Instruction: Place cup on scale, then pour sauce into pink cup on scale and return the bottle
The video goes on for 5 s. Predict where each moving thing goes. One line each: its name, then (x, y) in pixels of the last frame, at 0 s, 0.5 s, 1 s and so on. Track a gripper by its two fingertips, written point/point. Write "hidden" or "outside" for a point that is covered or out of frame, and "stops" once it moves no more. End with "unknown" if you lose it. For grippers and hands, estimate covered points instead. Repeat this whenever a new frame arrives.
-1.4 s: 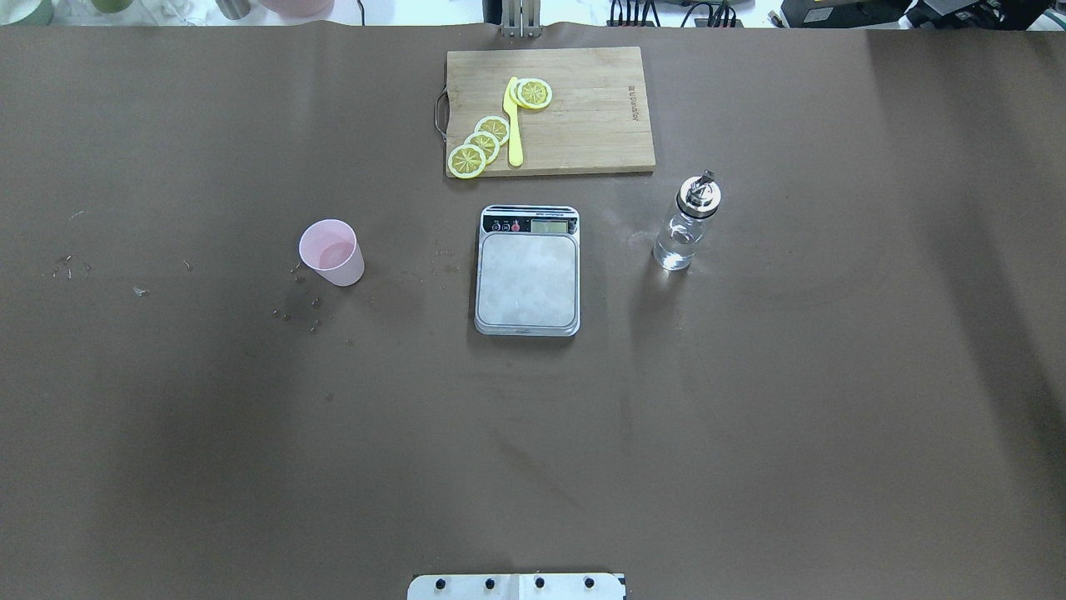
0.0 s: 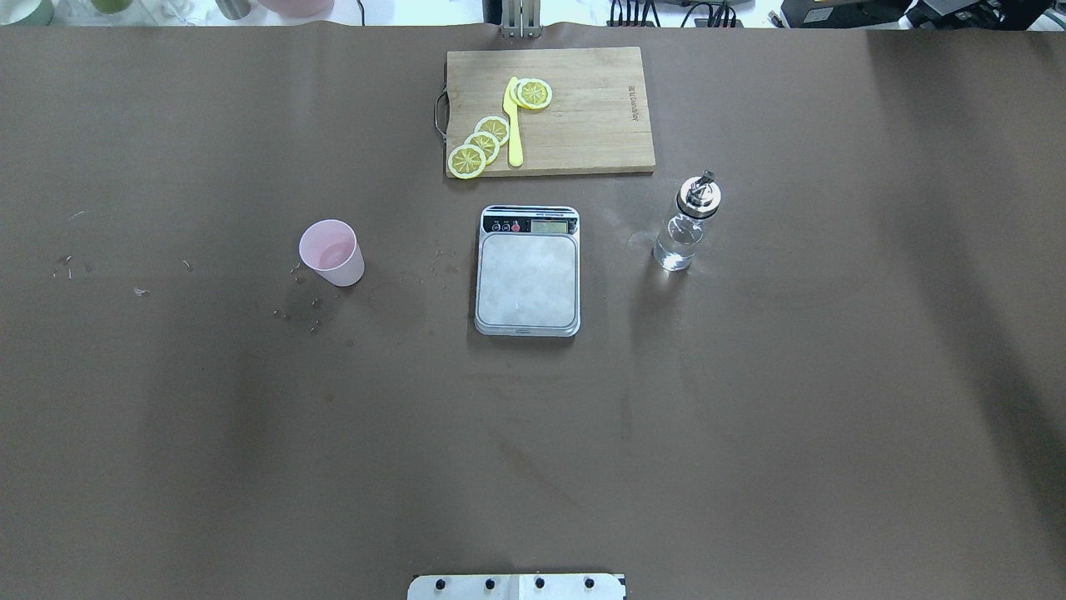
pink plastic cup: (331, 252) (331, 252) (331, 252) (331, 252) (331, 252) (331, 252) (331, 252) (333, 250) (333, 248) (361, 232) (391, 215)
robot's left gripper: outside (96, 126)/(162, 134) (209, 166)/(271, 176) (260, 202)/(315, 214) (277, 218)/(326, 231) (284, 221)/(324, 232) (289, 223)/(323, 231) (300, 227)/(317, 231) (308, 233)/(315, 234) (324, 229)/(326, 229) (364, 205)/(366, 206)
robot's right gripper: outside outside outside outside outside outside (1048, 257)/outside (1013, 282)/(1063, 257) (987, 283)/(1035, 256) (973, 270)/(1021, 241) (942, 248)/(992, 221)

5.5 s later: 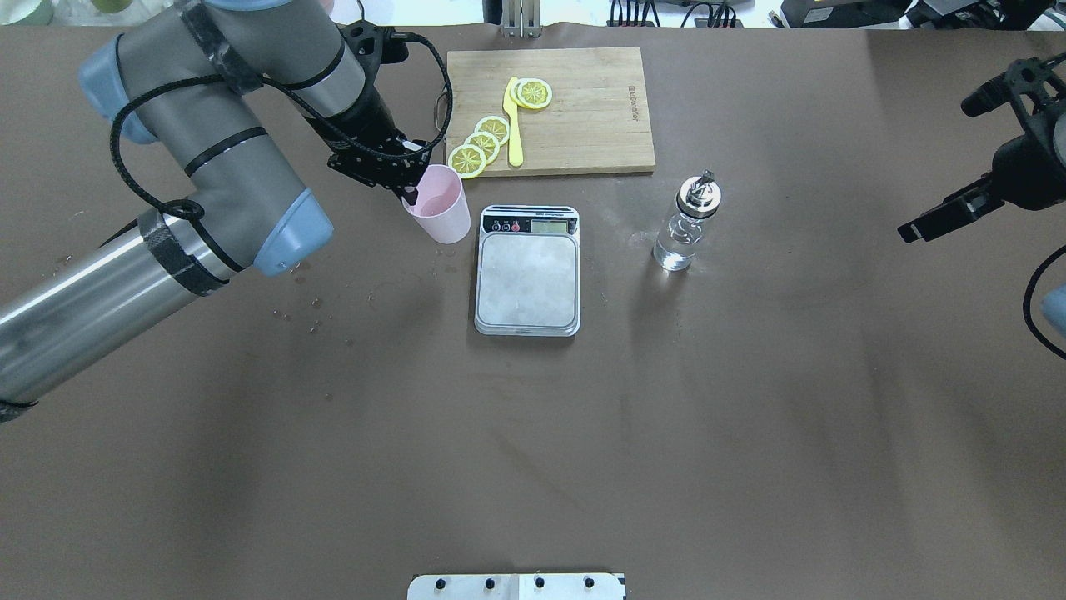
pink plastic cup: (438, 203) (495, 231) (523, 242) (522, 236) (525, 243) stops
robot's left gripper: (409, 197)/(411, 197) (466, 222)/(468, 222) (494, 234)/(496, 234) (493, 226)/(495, 226) (496, 234)/(498, 234) (498, 237)/(502, 237) (485, 232)/(526, 234) (452, 218)/(517, 220) (380, 180)/(448, 184) (284, 144)/(352, 158) (224, 138)/(294, 154)
robot's right gripper: (903, 236)/(950, 206) (859, 202)/(908, 169) (804, 195)/(853, 161) (779, 204)/(828, 169) (768, 212)/(818, 178) (767, 215)/(816, 181) (766, 215)/(815, 181) (749, 220)/(797, 188) (723, 237)/(772, 204) (705, 250)/(753, 216) (695, 251)/(740, 217)

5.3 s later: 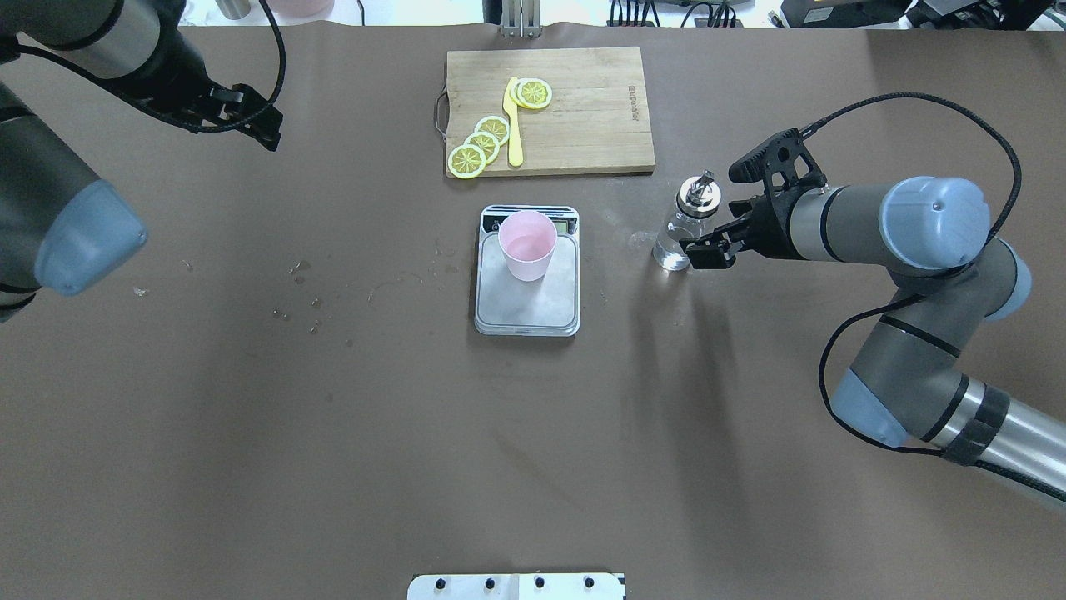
clear glass bottle with metal spout: (686, 223) (686, 223) (686, 223) (686, 223) (686, 223) (685, 221) (682, 217) (677, 212) (669, 207) stops
robot's right gripper: (684, 245)/(729, 211) (680, 242)/(726, 208) (675, 237)/(720, 204) (669, 237)/(714, 204) (669, 239)/(713, 207) (671, 234)/(704, 210) (666, 229)/(698, 207) (661, 224)/(694, 203) (655, 220)/(688, 200) (648, 216)/(682, 196) (647, 216)/(683, 193)

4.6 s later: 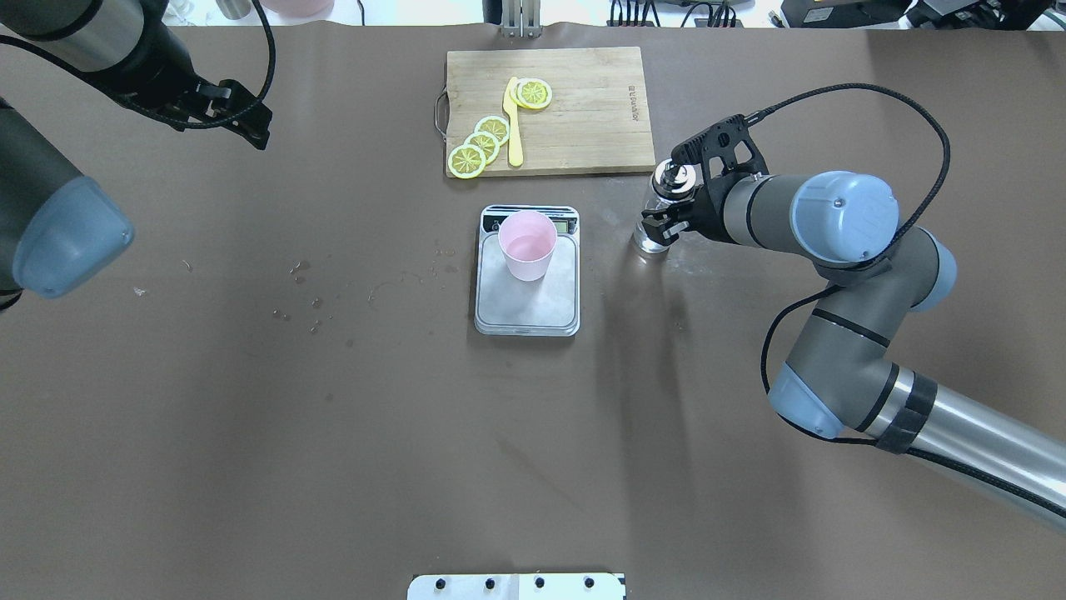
clear glass bottle with metal spout: (663, 205) (669, 202) (674, 198) (682, 188) (676, 190) hidden hidden hidden hidden (650, 213) (649, 214)
robot's left gripper: (187, 123)/(261, 140) (186, 123)/(261, 140) (173, 123)/(247, 141) (79, 110)/(154, 133) outside/(51, 133) outside outside outside outside outside outside
robot's right gripper: (647, 217)/(682, 196) (648, 215)/(686, 192) (655, 213)/(694, 187) (661, 204)/(702, 177) (656, 208)/(697, 180) (650, 226)/(689, 196) (634, 232)/(672, 201) (621, 225)/(657, 191) (624, 231)/(656, 194) (628, 239)/(658, 202) (627, 244)/(655, 205)

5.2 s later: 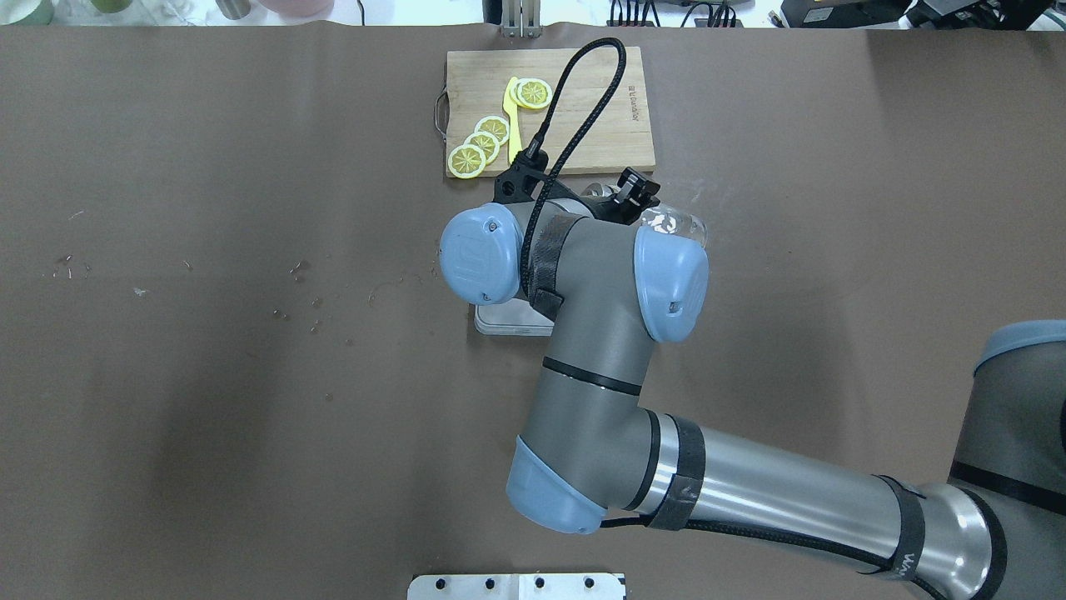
clear glass bottle with metal spout: (648, 215) (652, 212) (655, 205) (658, 200) (661, 195) (666, 192) (661, 191) (657, 190) (659, 188) stops
robot's right gripper: (625, 242)/(651, 203) (635, 236)/(657, 196) (628, 228)/(648, 186) (636, 225)/(654, 181) (653, 220)/(668, 174) (660, 217)/(672, 170) (650, 217)/(660, 170) (651, 215)/(660, 167) (655, 212)/(662, 164) (660, 211)/(665, 161) (666, 208)/(670, 159)

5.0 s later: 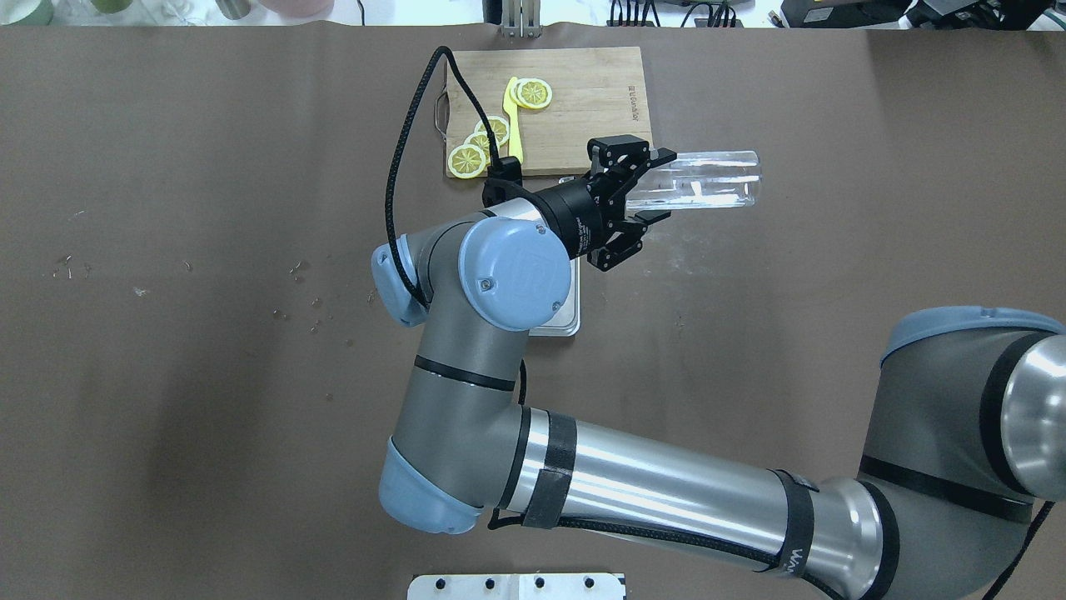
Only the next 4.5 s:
clear glass bottle with metal spout: (665, 183) (664, 181) (656, 172) (672, 156) (700, 135) (741, 117) (781, 99) (804, 103) (807, 116) (808, 128)
robot's right gripper: (666, 208)/(670, 158) (666, 206)/(672, 157) (645, 200)/(657, 154) (658, 178)/(680, 135) (671, 151)/(702, 111) (705, 110)/(744, 76) (760, 99)/(803, 71) (783, 117)/(826, 93) (785, 129)/(827, 109) (789, 139)/(827, 122)

